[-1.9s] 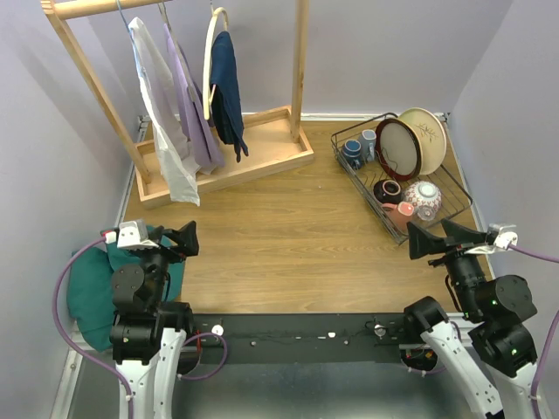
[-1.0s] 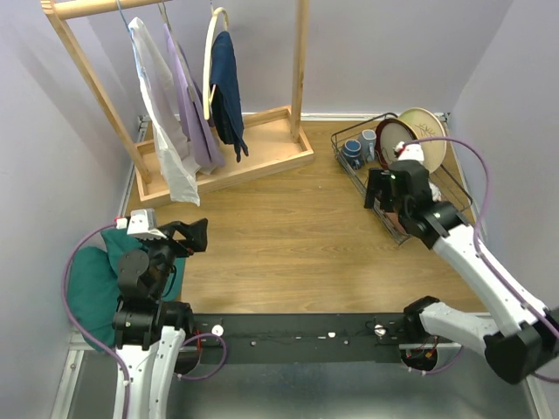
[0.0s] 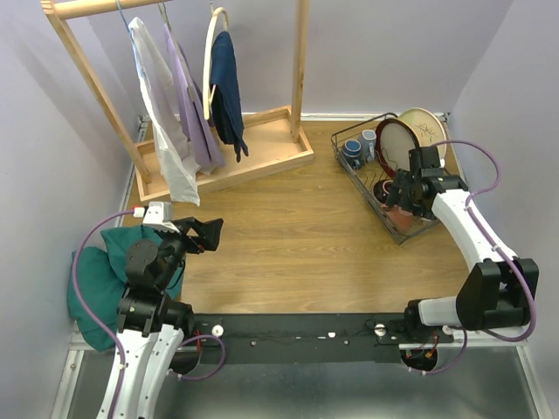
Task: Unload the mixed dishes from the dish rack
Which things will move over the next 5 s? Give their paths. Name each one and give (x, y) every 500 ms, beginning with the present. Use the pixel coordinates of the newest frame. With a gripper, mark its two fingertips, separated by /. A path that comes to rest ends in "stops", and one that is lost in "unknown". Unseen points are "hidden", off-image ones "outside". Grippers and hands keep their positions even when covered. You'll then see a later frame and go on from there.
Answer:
pink mug: (400, 216) (400, 216) (400, 216) (399, 212) (398, 205) (390, 189) (355, 191) (347, 192) (344, 192) (314, 185) hidden
robot's left gripper: (195, 217)/(221, 218) (198, 216)/(224, 218) (199, 216)/(225, 219) (200, 217)/(226, 220) (212, 216)/(236, 219) (248, 208)/(269, 213) (305, 194)/(324, 201) (327, 196)/(343, 199) (340, 194)/(340, 194) (320, 197)/(320, 197) (273, 192)/(273, 192)
robot's right gripper: (393, 206)/(420, 215) (388, 211)/(414, 218) (389, 211)/(413, 215) (391, 210)/(410, 213) (397, 199)/(416, 204) (393, 184)/(411, 191) (361, 185)/(371, 195) (351, 188)/(355, 199) (351, 187)/(352, 198) (348, 190)/(355, 206) (355, 195)/(375, 206)

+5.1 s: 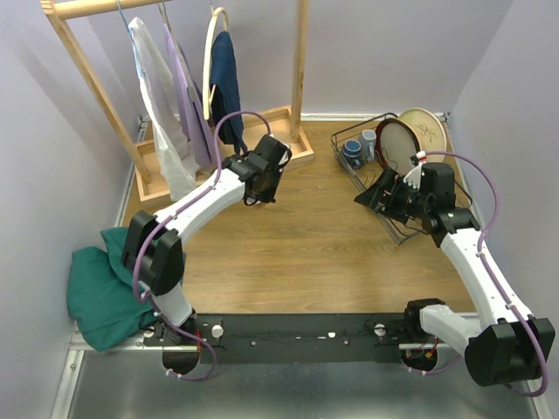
clear glass tumbler: hidden hidden hidden (425, 216) (425, 216) (424, 216) (422, 214) (422, 210) (415, 205) (382, 202) (361, 205)
robot's left gripper: (267, 198)/(267, 198) (263, 209)/(263, 209) (250, 208)/(273, 217) (235, 194)/(264, 202) (216, 214)/(245, 221) (214, 212)/(243, 220) (214, 212)/(243, 220) (214, 212)/(243, 220) (224, 212)/(252, 220) (266, 198)/(291, 208) (319, 200)/(340, 209)
robot's right gripper: (356, 199)/(377, 209) (359, 205)/(382, 214) (360, 207)/(383, 215) (376, 193)/(405, 199) (395, 195)/(426, 202) (412, 201)/(439, 211) (409, 209)/(429, 216) (414, 206)/(430, 212) (413, 194)/(428, 201) (380, 189)/(389, 197) (355, 194)/(358, 202)

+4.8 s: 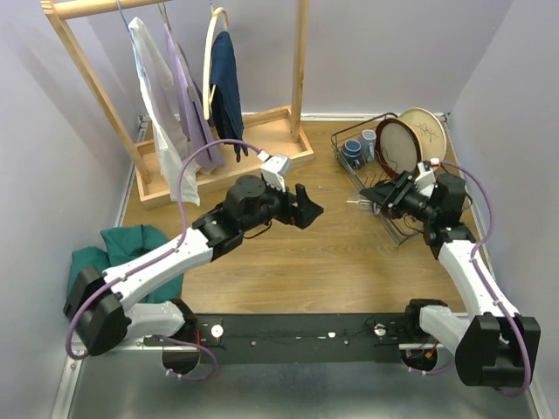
clear glass tumbler: (363, 204) (357, 207) (354, 208) (333, 198) hidden (277, 210) stops
robot's left gripper: (300, 198)/(323, 208) (338, 204)/(354, 210) (353, 210)/(353, 210) (335, 209)/(335, 209) (306, 199)/(306, 199) (288, 212)/(288, 212) (280, 209)/(287, 214) (276, 185)/(300, 197) (244, 197)/(273, 208) (213, 219)/(243, 226) (213, 216)/(243, 222)
robot's right gripper: (362, 192)/(366, 199) (352, 193)/(353, 201) (354, 192)/(353, 200) (351, 193)/(355, 207) (359, 198)/(376, 209) (360, 207)/(379, 217) (361, 210)/(381, 219) (370, 202)/(394, 209) (379, 188)/(406, 194) (365, 162)/(391, 166) (345, 148)/(368, 151)

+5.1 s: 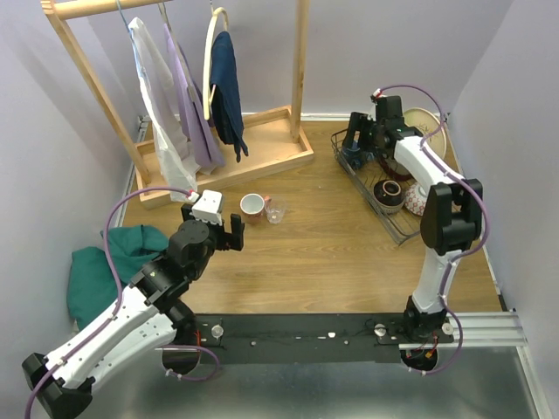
dark blue mug: (352, 154) (352, 154) (352, 154) (352, 154) (352, 150) (356, 141) (352, 154) (336, 173) (328, 185) (328, 189) (327, 191)
robot's left gripper: (212, 215)/(242, 222) (211, 214)/(241, 220) (212, 213)/(242, 219) (213, 213)/(243, 220) (213, 213)/(243, 219) (214, 213)/(244, 220) (232, 208)/(260, 214) (271, 196)/(294, 202) (306, 189)/(323, 195) (326, 191)/(332, 193) (330, 194)/(330, 194)
robot's right gripper: (343, 144)/(366, 148) (342, 147)/(362, 150) (339, 146)/(359, 149) (340, 148)/(358, 150) (343, 144)/(361, 147) (349, 128)/(368, 131) (350, 140)/(368, 145) (337, 162)/(348, 170) (332, 173)/(336, 184) (332, 178)/(332, 189) (335, 179)/(334, 191)

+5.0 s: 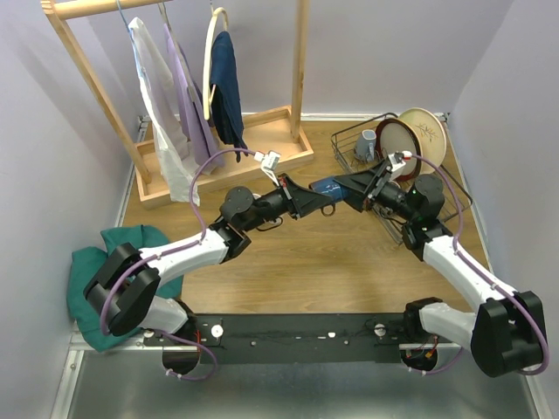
dark blue mug: (327, 191) (295, 205) (240, 224) (220, 229) (225, 224) stops
robot's left gripper: (330, 194)/(330, 194) (302, 207)/(302, 207) (245, 224)/(245, 224) (227, 232)/(227, 232) (235, 226)/(235, 226) (225, 220)/(243, 222) (203, 221)/(233, 222) (198, 223)/(227, 223) stops
robot's right gripper: (335, 179)/(334, 191) (336, 182)/(346, 192) (341, 190)/(360, 197) (344, 193)/(364, 200) (345, 196)/(366, 203) (345, 194)/(367, 200) (350, 171)/(376, 175) (351, 146)/(378, 148) (355, 143)/(380, 143) (355, 140)/(375, 140) (356, 140)/(372, 140)

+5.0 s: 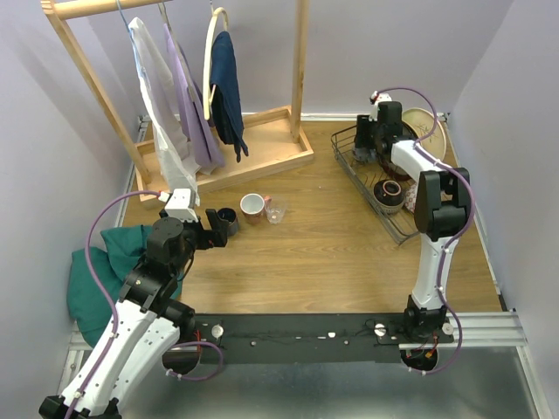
light blue-grey mug: (365, 147) (368, 141) (371, 134) (363, 154) (350, 181) (342, 196) (340, 198) (333, 199) (284, 214) (231, 247) (224, 254)
robot's left gripper: (197, 220)/(227, 221) (197, 220)/(226, 220) (200, 217)/(229, 219) (223, 209)/(248, 209) (270, 199)/(290, 200) (309, 192)/(327, 191) (336, 195)/(339, 195) (335, 197)/(335, 197) (294, 212)/(294, 212) (244, 243)/(244, 243) (235, 249)/(240, 250)
robot's right gripper: (356, 140)/(372, 140) (358, 131)/(375, 130) (366, 124)/(385, 125) (361, 145)/(376, 151) (351, 173)/(355, 183) (349, 184)/(348, 195) (346, 187)/(345, 197) (345, 186)/(344, 200) (347, 181)/(363, 190) (352, 191)/(372, 199) (354, 194)/(376, 201)

